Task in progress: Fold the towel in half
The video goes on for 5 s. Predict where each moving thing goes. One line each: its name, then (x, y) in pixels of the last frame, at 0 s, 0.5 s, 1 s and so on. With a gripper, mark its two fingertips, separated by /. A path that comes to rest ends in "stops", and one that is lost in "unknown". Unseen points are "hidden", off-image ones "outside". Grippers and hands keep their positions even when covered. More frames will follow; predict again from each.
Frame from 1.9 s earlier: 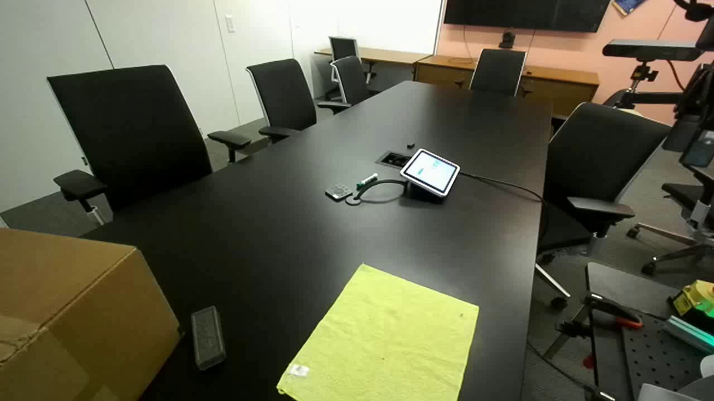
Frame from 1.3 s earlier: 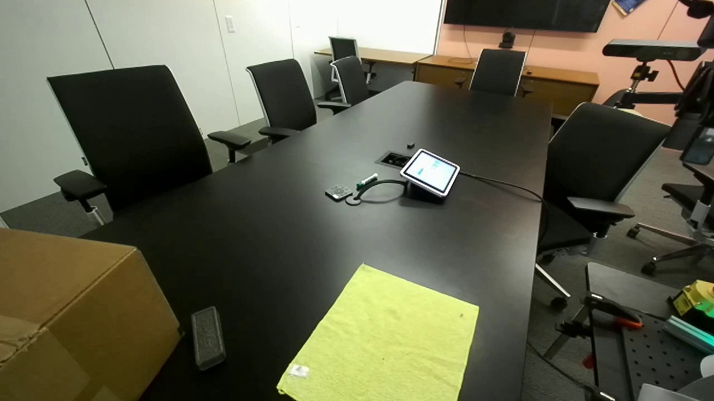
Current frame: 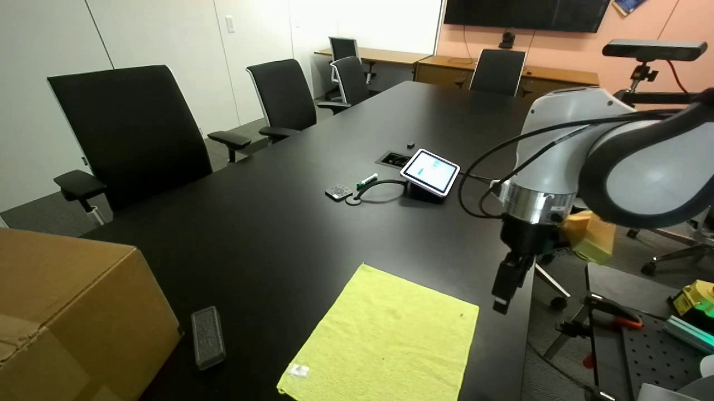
gripper: (514, 285)/(500, 310) (494, 312)/(471, 333) (490, 312)/(466, 330) (489, 317)/(468, 337) (489, 311)/(469, 330) (482, 298)/(461, 315) (474, 299)/(453, 316) (470, 308)/(456, 321) (473, 323)/(472, 325) (476, 316)/(475, 317) (444, 283)/(443, 283)

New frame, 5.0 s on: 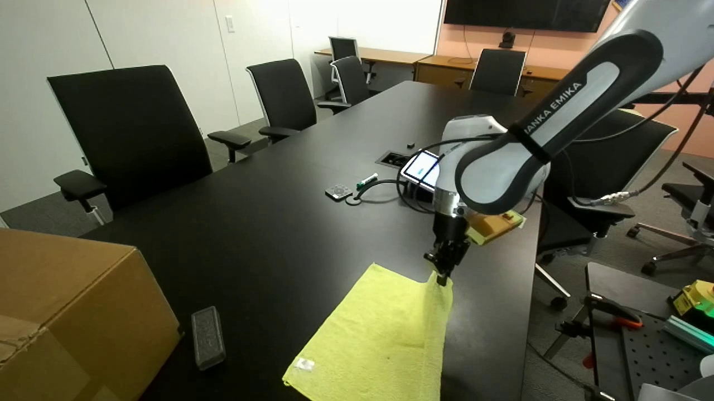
yellow-green towel: (380, 345) (368, 341) (365, 341) (359, 337) stops
gripper: (444, 283)/(443, 283) (409, 260)/(408, 260) (390, 269)/(389, 270) (382, 247)/(374, 251) (381, 245)/(357, 255) (380, 287)/(358, 314) (381, 328)/(367, 369) (390, 356)/outside (405, 378)/outside (401, 380)/outside (394, 377)/outside

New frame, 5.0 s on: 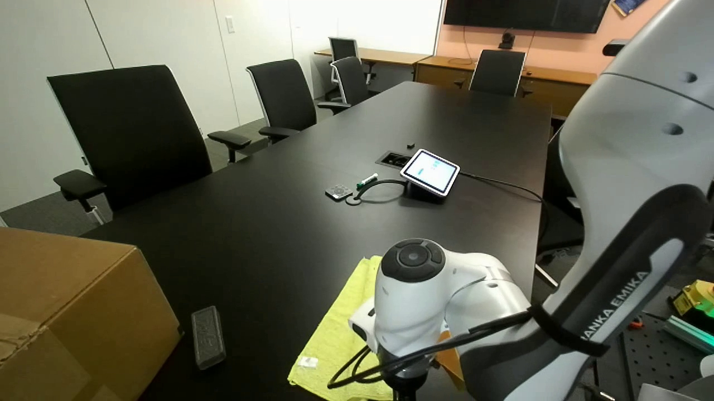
gripper: (394, 377)/outside (391, 373)/outside (395, 382)/outside (397, 383)/outside (391, 373)/outside (391, 371)/outside (389, 366)/outside (389, 378)/(391, 399) (390, 389)/(391, 392) (392, 371)/(392, 374) (375, 341)/(375, 344)

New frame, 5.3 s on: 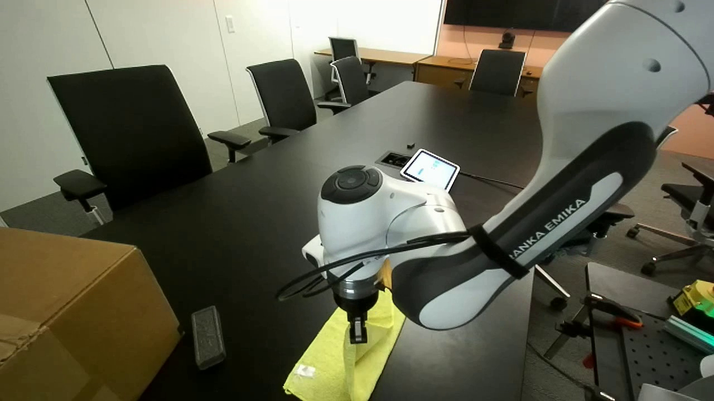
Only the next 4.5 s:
gripper: (357, 326)/(358, 330) (333, 317)/(334, 321) (320, 344)/(321, 348) (296, 360)/(298, 363) (272, 344)/(284, 368) (288, 280)/(297, 323) (353, 233)/(349, 270) (417, 227)/(402, 258) (486, 216)/(470, 243) (555, 181)/(543, 206)

